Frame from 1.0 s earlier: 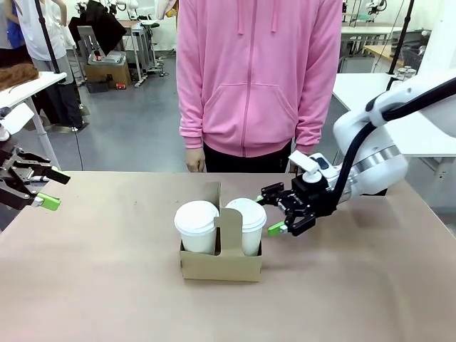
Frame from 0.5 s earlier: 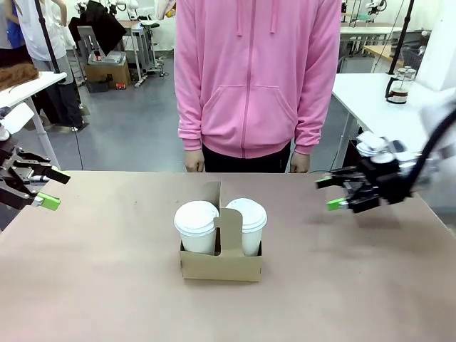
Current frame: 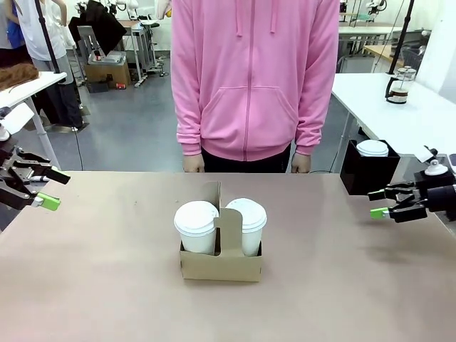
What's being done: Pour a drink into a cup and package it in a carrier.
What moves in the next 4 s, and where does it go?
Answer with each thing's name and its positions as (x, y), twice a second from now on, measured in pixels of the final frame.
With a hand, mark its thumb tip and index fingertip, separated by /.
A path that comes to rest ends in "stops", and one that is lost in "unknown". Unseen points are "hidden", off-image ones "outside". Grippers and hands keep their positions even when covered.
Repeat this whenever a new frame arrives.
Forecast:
brown cardboard cup carrier: (221, 244) (221, 244) (230, 222) (239, 200) (249, 179) (303, 124) (370, 105) (403, 95) (410, 93)
white lidded paper cup: (198, 233) (198, 233) (210, 211) (221, 189) (233, 167) (301, 118) (383, 98) (415, 90) hidden
white lidded paper cup: (245, 231) (245, 231) (252, 208) (259, 184) (266, 161) (309, 112) (360, 95) (394, 90) (405, 88)
hand on the left: (202, 172)/(196, 175) (209, 172)/(204, 174) (226, 159)/(220, 162) (243, 146)/(236, 150) (259, 133)/(252, 138) (321, 85)/(316, 90) (385, 69)/(380, 76) (422, 63)/(418, 68) (430, 61)/(427, 67)
hand on the right: (293, 172)/(298, 174) (294, 172)/(299, 174) (290, 161)/(294, 164) (285, 150)/(289, 153) (280, 139)/(284, 143) outside outside outside outside

